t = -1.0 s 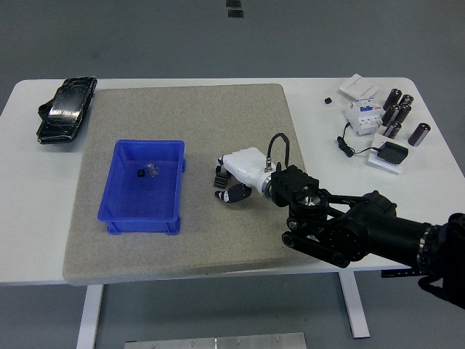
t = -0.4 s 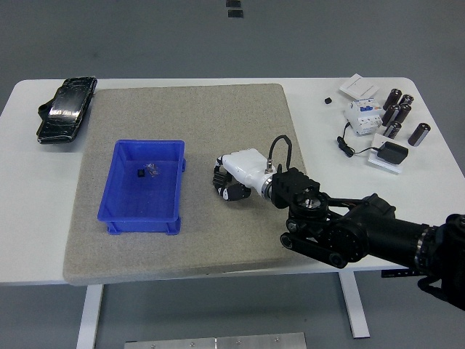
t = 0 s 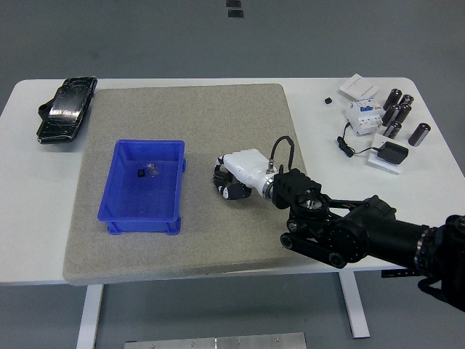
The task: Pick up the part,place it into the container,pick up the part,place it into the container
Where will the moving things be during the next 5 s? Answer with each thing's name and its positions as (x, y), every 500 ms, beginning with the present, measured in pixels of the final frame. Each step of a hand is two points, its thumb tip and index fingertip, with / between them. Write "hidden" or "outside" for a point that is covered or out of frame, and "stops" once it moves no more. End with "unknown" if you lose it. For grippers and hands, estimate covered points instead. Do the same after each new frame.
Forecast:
small black gear: (220, 180) (185, 159) (139, 184) (166, 190) (144, 192) (140, 192) stops
white five-fingered robot hand: (219, 190)/(217, 170) (184, 172)/(179, 151) (144, 200)/(134, 174) (164, 198)/(155, 176) (131, 193)/(126, 161) (192, 152)/(193, 120) (259, 177)/(259, 138) (278, 202)/(278, 166) (279, 205)/(282, 178) (277, 207)/(281, 180) (274, 200)/(278, 173)

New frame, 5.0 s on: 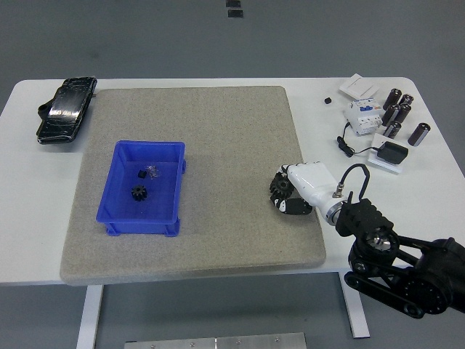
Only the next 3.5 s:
small black gear: (139, 193) (139, 193) (139, 193) (135, 195) (121, 204) stops
large black gear: (282, 186) (205, 176) (166, 174) (147, 180) (142, 171) stops
white five-fingered robot hand: (274, 200)/(278, 173) (200, 193)/(199, 162) (163, 191)/(158, 161) (153, 194)/(146, 159) (144, 176)/(145, 127) (220, 138)/(230, 108) (263, 147)/(271, 129) (269, 152)/(267, 135)

